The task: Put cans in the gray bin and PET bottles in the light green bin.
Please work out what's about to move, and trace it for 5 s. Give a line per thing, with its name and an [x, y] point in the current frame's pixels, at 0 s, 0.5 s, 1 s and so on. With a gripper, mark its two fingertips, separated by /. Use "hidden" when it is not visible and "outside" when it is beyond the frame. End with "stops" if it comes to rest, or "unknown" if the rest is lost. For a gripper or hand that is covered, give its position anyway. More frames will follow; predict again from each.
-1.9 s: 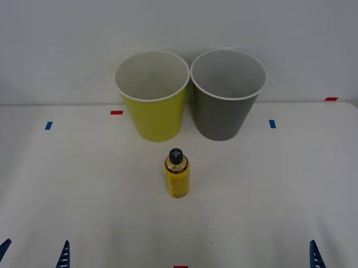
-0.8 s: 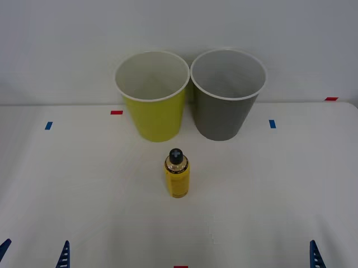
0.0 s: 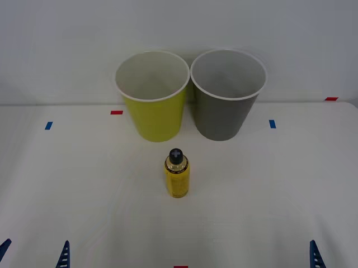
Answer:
robot's left gripper: [65, 244]/[11, 242] [65, 244]/[11, 242] [65, 244]/[11, 242] [83, 240]/[38, 225] [119, 230]/[86, 204] [144, 219]/[117, 189] [165, 207]/[141, 176] [184, 193]/[160, 165] [195, 184]/[171, 156] [201, 179]/[177, 151] [197, 173]/[181, 154]

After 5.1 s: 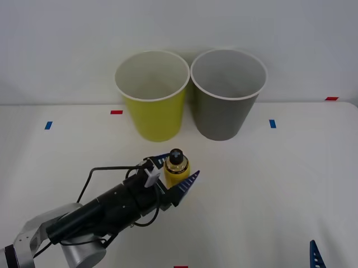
yellow PET bottle with black cap: [177, 174] [178, 173] [180, 172] [175, 151] [145, 135] [100, 111] [55, 63] [56, 17] [75, 7] [111, 10] [135, 18]
robot's left gripper: [196, 172]/[182, 156] [192, 167]/[187, 161] [194, 165]/[189, 159] [191, 146]/[186, 139] [158, 127]/[152, 121] [118, 103]/[110, 96] [78, 54]/[68, 49] outside outside outside outside

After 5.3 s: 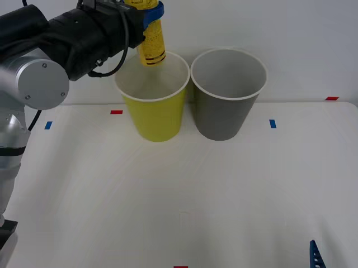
yellow PET bottle with black cap: [146, 22] [150, 23] [150, 22] [157, 51] [162, 92] [151, 110] [150, 113] stops
robot's left gripper: [158, 3]/[150, 1] [161, 3]/[154, 0] [162, 4]/[154, 1] [164, 4]/outside [174, 8]/outside [171, 13]/outside [138, 52]/[99, 34] [117, 82]/[77, 64] [106, 100]/[63, 84] [102, 131]/[59, 118] [90, 162]/[47, 149]

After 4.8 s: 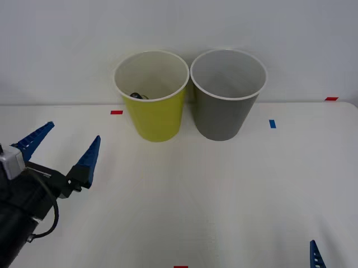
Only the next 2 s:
robot's left gripper: [97, 139]/[54, 126] [81, 194]/[36, 184] [74, 217]/[28, 208] [68, 246]/[17, 240] [67, 255]/[16, 251]

